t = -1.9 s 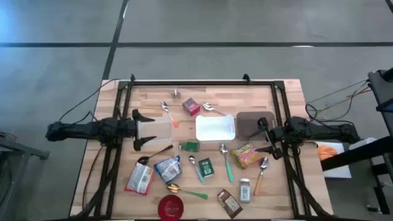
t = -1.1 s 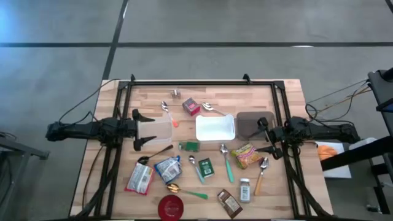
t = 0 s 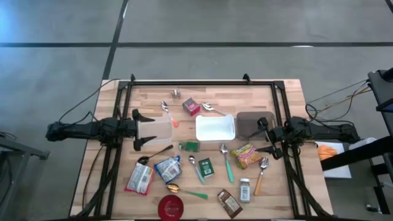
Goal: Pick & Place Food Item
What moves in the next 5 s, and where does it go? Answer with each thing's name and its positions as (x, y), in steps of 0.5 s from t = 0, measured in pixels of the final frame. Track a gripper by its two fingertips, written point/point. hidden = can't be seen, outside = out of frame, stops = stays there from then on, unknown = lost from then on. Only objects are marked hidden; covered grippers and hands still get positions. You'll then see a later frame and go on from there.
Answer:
robot's left gripper: (156, 121)/(157, 137) (156, 121)/(157, 137) (155, 118)/(157, 134) (150, 109)/(154, 118) (157, 105)/(163, 103) (164, 113)/(171, 105) (166, 108)/(172, 98) (159, 105)/(171, 101) (157, 113)/(171, 109) (157, 116)/(170, 112) (161, 114)/(169, 111)
robot's right gripper: (254, 150)/(248, 138) (256, 145)/(252, 131) (263, 131)/(258, 118) (251, 121)/(249, 111) (251, 118)/(250, 109) (252, 117)/(251, 108) (252, 117)/(251, 108) (252, 118)/(250, 109) (253, 121)/(250, 112) stops

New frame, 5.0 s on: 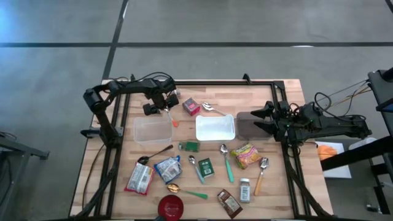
spoon with orange handle: (170, 114) (170, 114) (170, 114) (168, 115) (167, 114) (165, 113) (165, 109) (162, 110) (155, 115) (143, 124) (142, 125)
red bowl: (171, 208) (171, 209) (171, 209) (172, 208) (175, 201) stops
robot's left gripper: (161, 114)/(169, 111) (162, 118)/(169, 115) (163, 117)/(168, 115) (165, 116)/(166, 116) (165, 113)/(165, 113) (165, 112)/(165, 112) (165, 106)/(165, 106) (163, 101)/(163, 101) (149, 110)/(149, 110) (144, 121)/(144, 121) (145, 132)/(145, 132)

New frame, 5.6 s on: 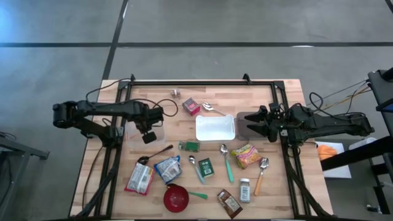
spoon with orange handle: (140, 126) (146, 126) (146, 126) (145, 130) stops
robot's left gripper: (146, 130)/(146, 130) (150, 129)/(150, 129) (150, 129)/(150, 129) (146, 128)/(149, 131) (146, 125)/(151, 133) (146, 122)/(152, 132) (159, 118)/(165, 128) (161, 123)/(167, 134) (166, 125)/(171, 136) (161, 128)/(166, 138) (161, 129)/(166, 139)
robot's right gripper: (246, 126)/(244, 118) (246, 125)/(244, 118) (246, 125)/(244, 118) (246, 125)/(244, 118) (246, 125)/(244, 118) (246, 125)/(244, 118) (246, 124)/(244, 119) (241, 131)/(239, 128) (243, 141)/(248, 134) (237, 156)/(239, 144) (234, 162)/(235, 152)

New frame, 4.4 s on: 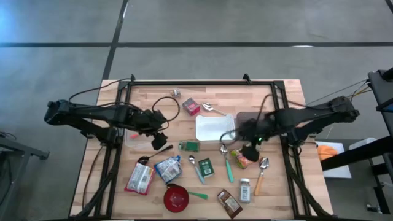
yellow and pink food packet: (246, 155) (246, 155) (246, 155) (246, 155) (246, 155) (246, 155) (246, 155) (246, 155) (245, 158) hidden (245, 135)
robot's right gripper: (239, 153)/(241, 141) (234, 163)/(235, 151) (233, 158)/(233, 153) (233, 156)/(233, 152) (230, 157)/(230, 147) (232, 156)/(232, 146) (233, 154)/(233, 148) (232, 152)/(232, 152) (232, 157)/(232, 157) (234, 148)/(234, 148) (243, 124)/(243, 124)

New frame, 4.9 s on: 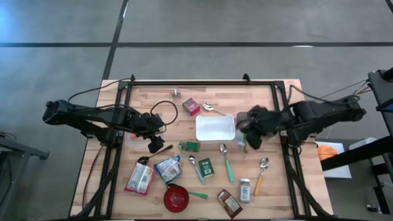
yellow and pink food packet: (245, 138) (245, 125) (245, 125) (245, 126) (244, 126) (245, 127) stops
robot's right gripper: (241, 130)/(241, 130) (245, 114)/(245, 114) (242, 116)/(242, 116) (241, 120)/(241, 120) (240, 118)/(240, 118) (240, 117)/(241, 116) (239, 117)/(243, 115) (238, 115)/(241, 112) (251, 126)/(257, 125) (257, 149)/(265, 149) (255, 167)/(263, 168)

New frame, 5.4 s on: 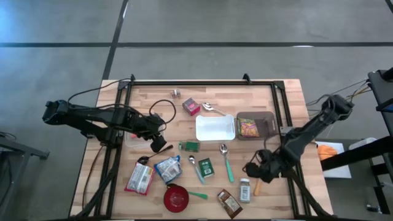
spoon with wooden handle: (261, 176) (261, 176) (261, 176) (260, 174) (253, 164) (237, 139) (220, 114) (196, 111) (191, 113) stops
robot's left gripper: (160, 134)/(166, 143) (160, 136)/(166, 145) (161, 136)/(166, 145) (162, 136)/(167, 145) (172, 135)/(176, 143) (182, 131)/(185, 139) (186, 114)/(190, 122) (190, 116)/(195, 122) (193, 117)/(196, 122) (194, 120)/(195, 120) (194, 120)/(194, 121)
robot's right gripper: (255, 178)/(264, 178) (256, 178)/(265, 178) (256, 175)/(263, 175) (260, 174)/(261, 174) (247, 162)/(248, 162) (236, 138)/(237, 138) (218, 111)/(219, 111) (196, 109)/(197, 108) (189, 111)/(189, 111) stops

